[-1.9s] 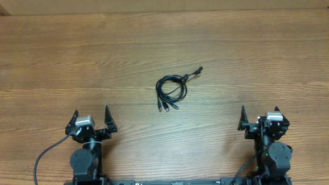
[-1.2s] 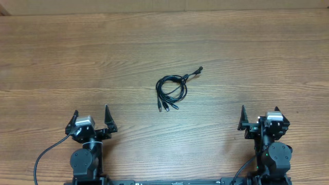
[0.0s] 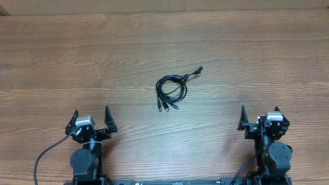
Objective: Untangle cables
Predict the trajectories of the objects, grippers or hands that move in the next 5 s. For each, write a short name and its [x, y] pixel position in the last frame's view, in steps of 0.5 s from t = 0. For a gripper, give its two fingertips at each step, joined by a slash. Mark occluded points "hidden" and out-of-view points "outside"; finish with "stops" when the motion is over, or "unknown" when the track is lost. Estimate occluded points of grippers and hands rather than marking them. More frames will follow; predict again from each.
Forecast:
tangled black cables: [173, 88] [173, 88] [173, 88] [173, 88] [173, 88] [173, 88] [173, 88] [173, 88] [175, 85] [180, 76] [185, 68]
robot's left gripper: [79, 112]/[106, 107] [79, 112]/[106, 107] [79, 112]/[106, 107] [78, 106]/[107, 103] [81, 72]/[113, 72] [114, 61]/[142, 64] [168, 41]/[191, 48] [168, 66]/[187, 75] [165, 83]/[181, 89] [178, 89]/[178, 89] [175, 73]/[175, 73]
robot's right gripper: [244, 106]/[274, 107] [241, 107]/[270, 106] [224, 112]/[249, 104] [230, 107]/[257, 98] [225, 85]/[250, 79] [222, 77]/[247, 72] [227, 72]/[254, 71] stops

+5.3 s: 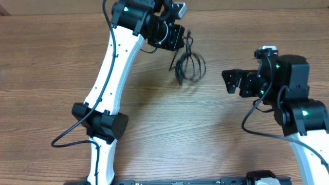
tangled black cables: [188, 63] [186, 54] [186, 54] [182, 47] [178, 40] [173, 41] [166, 43] [168, 40] [170, 39] [141, 66] [133, 65]
robot's left gripper: [183, 45]/[183, 45] [188, 38]/[188, 38] [191, 32]/[191, 32] [196, 27]/[196, 27] [173, 14]/[173, 14] [172, 16]/[172, 16] [170, 19]/[170, 19] [170, 19]/[170, 19] [160, 19]/[160, 19] [145, 20]/[172, 24] [118, 14]/[152, 16]
robot's right gripper: [224, 73]/[250, 72] [204, 66]/[224, 64] [194, 67]/[212, 66] [183, 67]/[203, 64] [188, 60]/[199, 59] [173, 62]/[191, 58] [167, 57]/[185, 50] [168, 55]/[185, 53] [177, 47]/[192, 47] [191, 47]/[213, 44] [160, 64]/[180, 57]

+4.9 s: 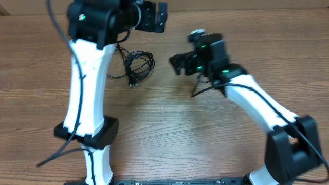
tangled black cables: [134, 65] [131, 65] [131, 65] [131, 65] [142, 66] [168, 66] [190, 67] [197, 70] [205, 72] [213, 67] [221, 57]
robot's left gripper: [132, 13]/[163, 16] [95, 24]/[133, 21] [103, 29]/[139, 26] [103, 29]/[139, 27] [106, 29]/[141, 28] [107, 28]/[140, 29] [148, 32]/[172, 44] [174, 35]/[185, 50] [194, 44]/[202, 60] [194, 48]/[201, 65] [210, 56]/[211, 58]
robot's right gripper: [169, 61]/[189, 55] [147, 73]/[166, 68] [145, 53]/[161, 58] [147, 59]/[158, 69] [145, 68]/[148, 71] [156, 64]/[156, 64] [198, 48]/[198, 48] [212, 50]/[212, 50] [215, 51]/[215, 51] [233, 34]/[233, 34] [238, 33]/[238, 33]

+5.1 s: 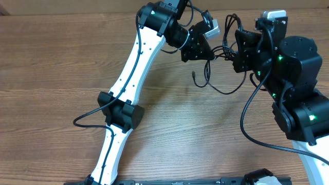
tangled black cables: [223, 55] [208, 46] [186, 41] [117, 55] [129, 64] [141, 72] [153, 80] [167, 76] [173, 75] [172, 74] [175, 73]
robot's left gripper: [215, 57]/[215, 57] [214, 50]/[214, 50] [152, 27]/[152, 27] [139, 22]/[139, 22] [142, 18]/[142, 18] [151, 17]/[151, 17] [147, 17]/[147, 17] [131, 18]/[154, 18] [126, 19]/[152, 21] [125, 22]/[155, 27] [123, 25]/[153, 30]
robot's right gripper: [238, 33]/[238, 33] [244, 33]/[244, 33] [262, 31]/[262, 31] [225, 38]/[243, 41] [176, 51]/[194, 48] [146, 63]/[162, 58] [154, 64]/[154, 64] [174, 56]/[192, 55] [172, 65]/[193, 69] [182, 62]/[192, 81] [182, 78]/[183, 81]

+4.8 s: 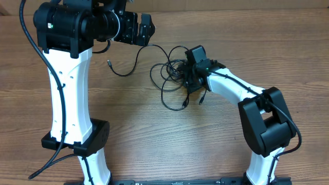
tangled black cables: [172, 74] [180, 72] [188, 70] [200, 75] [203, 77] [200, 70] [154, 84] [108, 94] [132, 97] [139, 100] [139, 100]
robot's left gripper: [124, 25]/[153, 30] [123, 25]/[153, 30] [128, 34]/[155, 40] [167, 40]/[178, 57] [192, 53]/[196, 67] [177, 53]/[177, 53] [122, 34]/[123, 35] [117, 27]/[117, 27] [186, 21]/[187, 22] [128, 6]/[159, 9] [76, 23]/[113, 21]
robot's right gripper: [182, 69]/[188, 84] [175, 79]/[175, 79] [184, 42]/[184, 42] [208, 41]/[208, 41] [210, 42]/[210, 42] [226, 45]/[226, 45] [299, 42]/[299, 42] [276, 44]/[283, 47] [249, 52]/[258, 55] [201, 58]/[215, 60] [135, 75]/[149, 77]

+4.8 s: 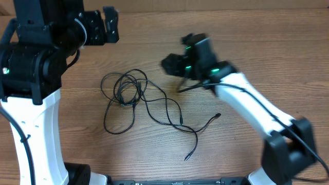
tangled black cables: [139, 100] [139, 100] [139, 100] [138, 100] [136, 100] [134, 100] [137, 96] [140, 91] [143, 87] [148, 81] [150, 79]
robot's left gripper: [79, 19]/[116, 17] [76, 30]/[113, 28] [77, 39]/[113, 37] [77, 42]/[113, 42] [79, 42]/[114, 42] [82, 41]/[117, 41] [82, 46]/[117, 47] [84, 46]/[119, 48] [84, 49]/[119, 50] [85, 49]/[119, 50] [86, 44]/[120, 46]
robot's right gripper: [159, 64]/[173, 67] [120, 86]/[135, 89] [118, 76]/[131, 83] [123, 80]/[123, 80] [148, 61]/[148, 61] [127, 70]/[144, 73] [127, 58]/[139, 67] [136, 57]/[142, 73] [166, 44]/[171, 55] [177, 62]/[178, 62] [177, 61]/[187, 58]

